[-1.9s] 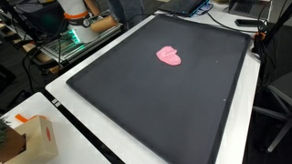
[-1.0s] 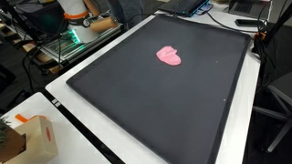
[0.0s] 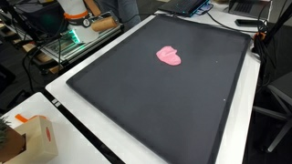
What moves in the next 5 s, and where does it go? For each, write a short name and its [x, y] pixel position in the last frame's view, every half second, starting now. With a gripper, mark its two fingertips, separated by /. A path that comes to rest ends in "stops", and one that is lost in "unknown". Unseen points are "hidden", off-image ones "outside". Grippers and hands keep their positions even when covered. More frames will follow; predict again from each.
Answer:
wooden hand roller: [99, 17] [99, 17] [100, 17] [104, 16] [124, 12] [136, 23] [149, 34] [151, 44] [153, 49] [155, 53] [156, 55]
gripper: outside outside outside outside outside [127, 4]/outside [134, 23]/[139, 13] [137, 36]/[142, 26] [139, 45]/[144, 34] [141, 48]/[145, 38] [142, 49]/[147, 39]

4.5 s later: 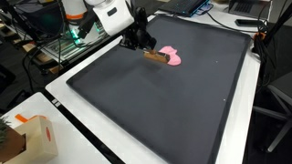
wooden hand roller: [155, 54] [156, 55] [159, 53] [165, 43] [170, 30] [172, 22] [172, 21] [178, 17] [181, 19] [180, 24] [179, 29]
gripper: [141, 48]/[146, 38] [142, 49]/[147, 39] [145, 47]/[150, 37] [151, 39]/[156, 29] [160, 17]/[164, 8] [166, 3]/outside [166, 3]/outside outside outside [182, 2]/[183, 4] [183, 8]/[184, 11]

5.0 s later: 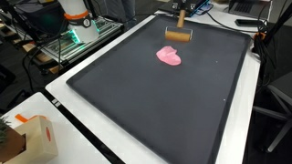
wooden hand roller: [179, 29] [179, 31] [182, 31] [185, 30] [187, 30] [189, 32] [193, 34] [193, 35] [189, 35] [181, 26] [172, 13]
gripper: [183, 8]/[184, 11] [183, 11]/[185, 14] [185, 11]/[188, 14] [189, 9]/[192, 12] [190, 8]/[194, 11] [192, 10]/[197, 12] [196, 12]/[202, 13] [196, 13]/[202, 13] [191, 13]/[195, 12] [185, 6]/[187, 4] outside

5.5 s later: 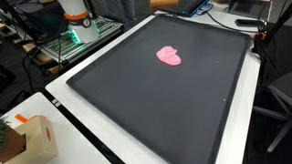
wooden hand roller: [164, 0] [160, 0] [160, 1] [166, 12] [168, 27] [167, 35] [167, 40] [167, 41] [167, 42] stops
gripper: outside outside outside outside [173, 13]/[168, 8] [172, 22]/[168, 18] [170, 28]/[167, 23] [170, 30]/[167, 25] [171, 31]/[168, 26] stops

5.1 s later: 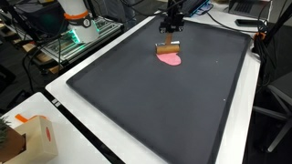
wooden hand roller: [168, 44] [169, 45] [169, 45] [169, 46] [169, 47] [170, 52] [170, 54] [171, 52] [170, 51] [167, 45] [165, 42]
gripper: [171, 33]/[168, 27] [171, 33]/[168, 28] [171, 33]/[169, 28] [171, 34]/[169, 29] [171, 35]/[170, 29] [171, 36]/[170, 31] [171, 41]/[170, 36] [172, 40]/[170, 34] [172, 40]/[169, 34] [169, 36]/[167, 29] [168, 33]/[166, 26]

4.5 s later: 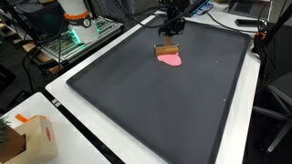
wooden hand roller: [167, 46] [165, 42] [172, 32] [180, 16] [184, 6] [184, 5] [189, 3] [188, 5] [187, 9] [191, 15] [191, 20]
gripper: [170, 36]/[167, 29] [168, 33]/[166, 26] [175, 22]/[172, 16] outside outside outside outside outside outside outside outside/[202, 3]

